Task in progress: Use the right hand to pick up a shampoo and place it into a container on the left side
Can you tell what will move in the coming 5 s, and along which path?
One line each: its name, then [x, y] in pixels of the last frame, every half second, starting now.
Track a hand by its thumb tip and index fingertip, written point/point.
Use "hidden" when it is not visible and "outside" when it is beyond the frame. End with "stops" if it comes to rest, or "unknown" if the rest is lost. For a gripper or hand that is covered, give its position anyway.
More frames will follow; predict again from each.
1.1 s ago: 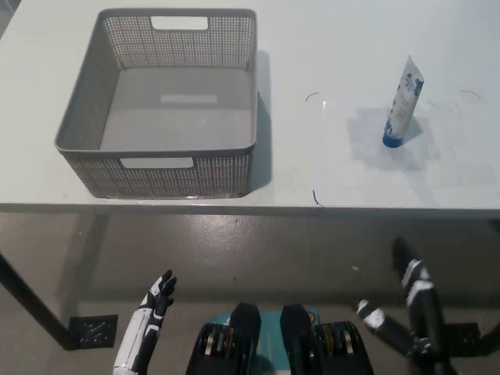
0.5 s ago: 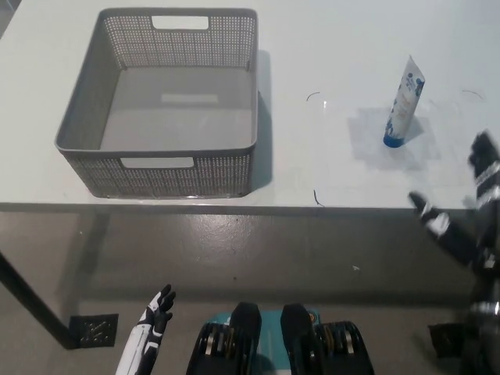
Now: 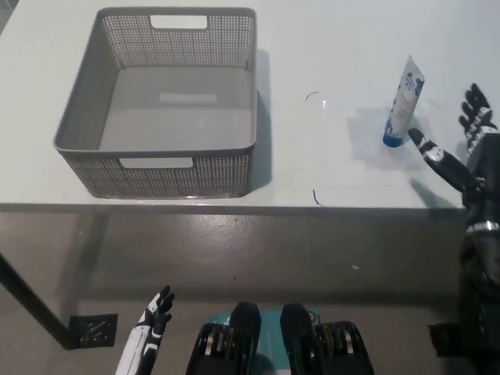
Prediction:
white and blue shampoo tube: [404, 105] [404, 105] [404, 105] [398, 108] [416, 123] [403, 82] [344, 47] [255, 62] [221, 89] [218, 120] [195, 124]
left robot hand: [170, 316]/[173, 294] [170, 316]/[173, 293] [170, 316]/[173, 293] [170, 313]/[173, 290] [171, 306]/[174, 284] [171, 305]/[174, 283] [171, 307]/[174, 285] [175, 309]/[179, 287] [181, 308]/[185, 288] [182, 306]/[187, 286] [183, 307]/[190, 287]
right robot hand: [410, 130]/[473, 84] [393, 121]/[443, 90] [378, 120]/[424, 95] [381, 110]/[410, 97] [398, 111]/[395, 96] [385, 69]/[386, 44] [325, 34]/[329, 1] [236, 48]/[236, 16] [202, 63]/[197, 37] [196, 63]/[201, 37] [193, 38]/[241, 12]

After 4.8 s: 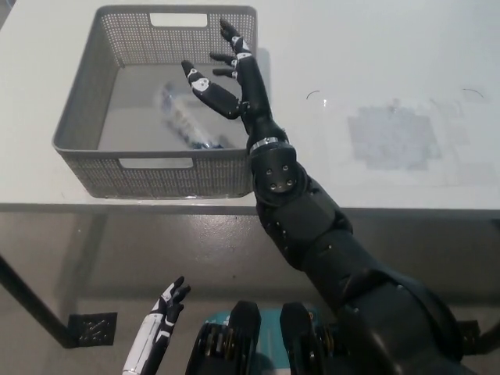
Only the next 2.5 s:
white and blue shampoo tube: [189, 123] [203, 126] [199, 127] [194, 129] [200, 129] [200, 129]
left robot hand: [183, 306]/[189, 287] [184, 308]/[191, 288] [184, 307]/[189, 287] [181, 288]/[187, 268] stops
right robot hand: [185, 63]/[221, 20] [205, 0]/[270, 0] [331, 0]/[396, 0] [383, 188]/[441, 132] [330, 290]/[371, 235] [326, 312]/[362, 260]

